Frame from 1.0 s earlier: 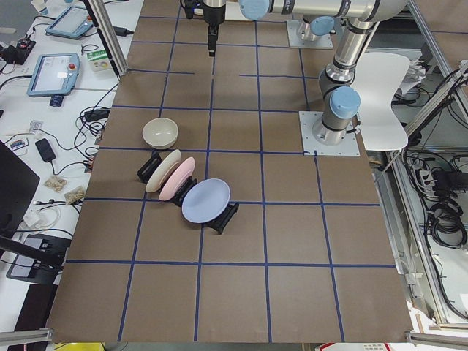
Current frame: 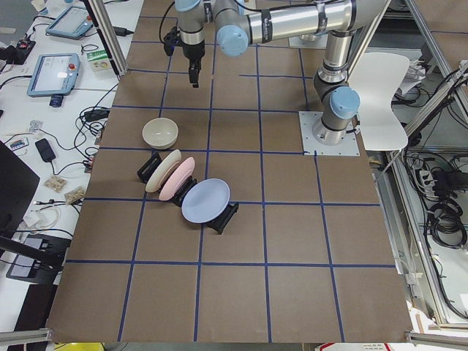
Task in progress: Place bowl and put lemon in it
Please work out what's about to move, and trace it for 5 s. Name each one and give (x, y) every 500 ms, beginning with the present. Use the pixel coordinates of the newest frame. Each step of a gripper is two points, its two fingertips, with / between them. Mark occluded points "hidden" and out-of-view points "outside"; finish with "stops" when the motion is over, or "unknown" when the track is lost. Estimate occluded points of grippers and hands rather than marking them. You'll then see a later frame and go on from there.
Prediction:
cream bowl: (160, 133) (160, 133) (160, 133) (160, 133) (160, 133) (162, 131) (169, 114) (176, 92) (188, 72) (199, 63) (203, 66)
right gripper: (195, 88)/(195, 83) (182, 110)/(181, 105) (168, 133)/(168, 127) (158, 150)/(158, 144) (159, 151)/(160, 145) (160, 147)/(161, 143) (166, 129)/(167, 126) (173, 105)/(173, 102) (185, 84)/(186, 81) (197, 74)/(198, 71) (201, 77)/(202, 73)

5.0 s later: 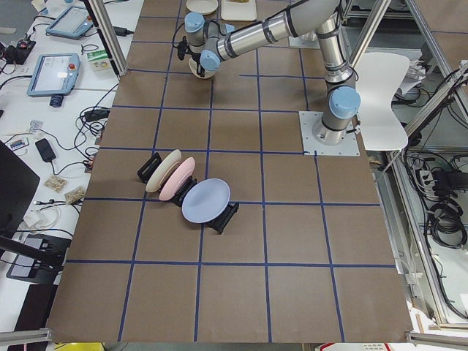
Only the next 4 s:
yellow lemon: hidden hidden (208, 34) (207, 39) (206, 51) (206, 62) (205, 66) stops
right gripper: (201, 77)/(202, 73) (208, 70)/(208, 66) (214, 63)/(214, 59) (217, 60)/(217, 55) stops
left gripper: outside outside (208, 38)/(208, 31) (207, 44)/(208, 37) (206, 55)/(206, 48) (204, 67)/(205, 59) (206, 60)/(206, 52) (208, 46)/(209, 39) (210, 34)/(211, 29)

